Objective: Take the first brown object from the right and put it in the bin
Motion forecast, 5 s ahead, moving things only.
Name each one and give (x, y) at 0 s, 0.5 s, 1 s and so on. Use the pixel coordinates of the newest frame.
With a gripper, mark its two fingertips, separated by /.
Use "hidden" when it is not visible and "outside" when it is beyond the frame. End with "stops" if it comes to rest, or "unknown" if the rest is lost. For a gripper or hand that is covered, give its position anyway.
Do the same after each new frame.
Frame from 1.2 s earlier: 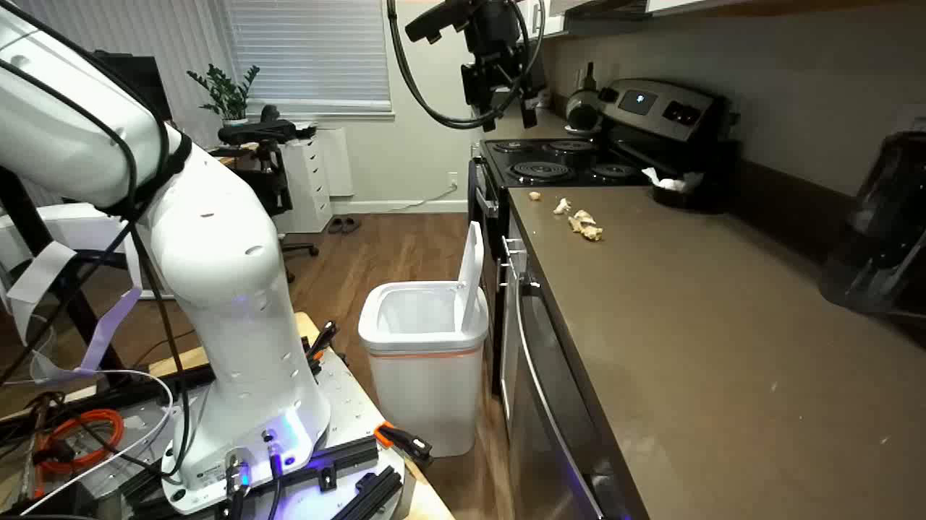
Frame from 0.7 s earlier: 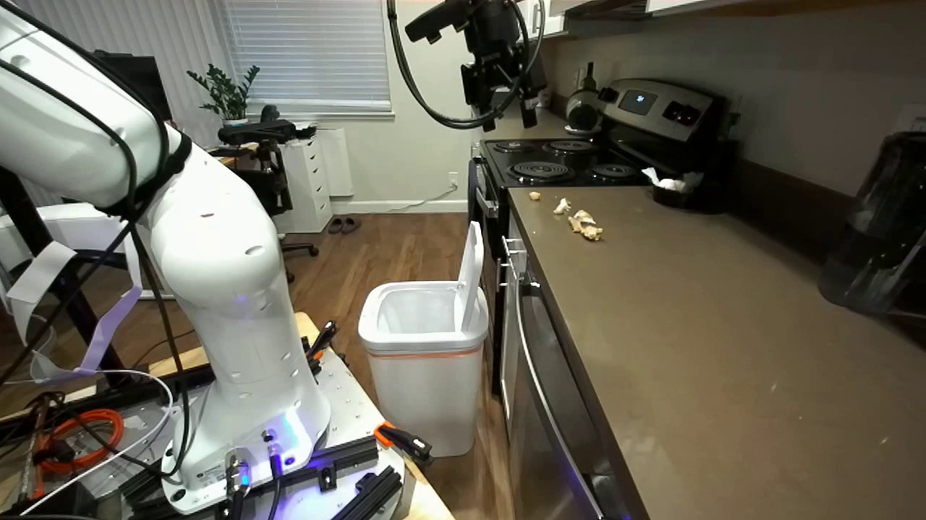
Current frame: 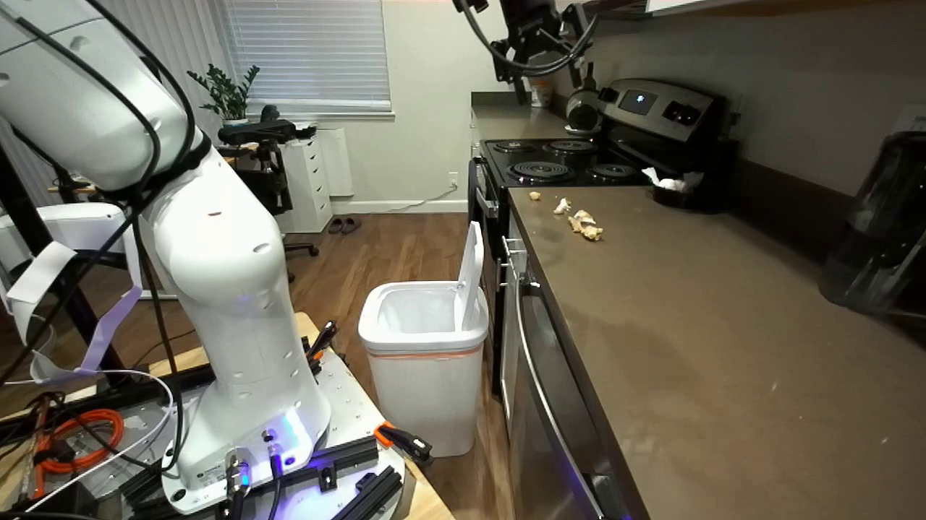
gripper: (577, 88)/(528, 105) (613, 96)/(564, 109) (598, 141)/(556, 148) (598, 181)/(558, 186) (608, 204)/(569, 210) (611, 224)/(574, 229) (597, 230)/(579, 232) (572, 217)/(570, 217) (567, 205)/(558, 206) (580, 217)/(551, 218) (583, 223)/(545, 223)

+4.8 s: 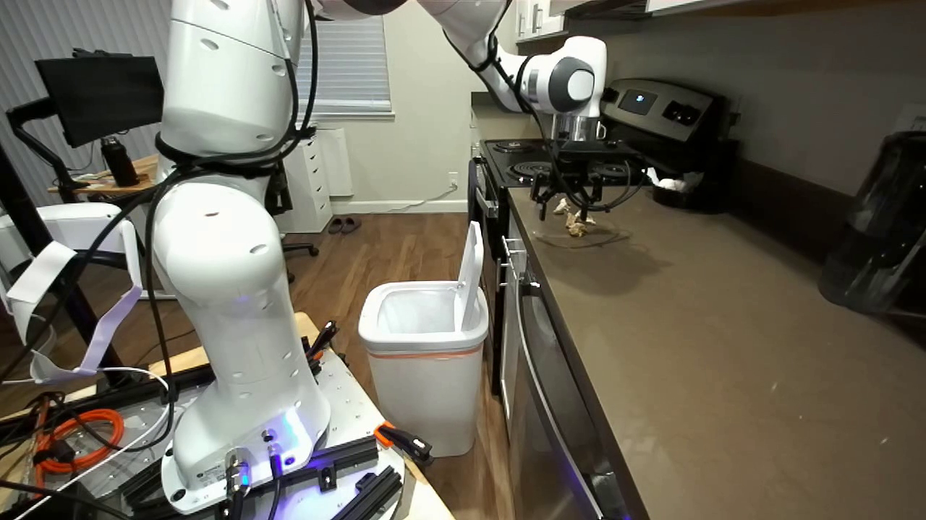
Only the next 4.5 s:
brown ginger-like piece: (574, 225) (574, 225) (573, 225) (572, 223) (555, 210) (529, 192) (504, 173) hidden hidden hidden
gripper: (582, 221)/(544, 221) (587, 227)/(550, 228) (585, 233)/(561, 234) (579, 229)/(567, 231) (572, 224)/(560, 225) (539, 193)/(528, 194) (516, 178)/(506, 179) (495, 172)/(486, 173) (482, 167)/(467, 168) (489, 157)/(463, 158)

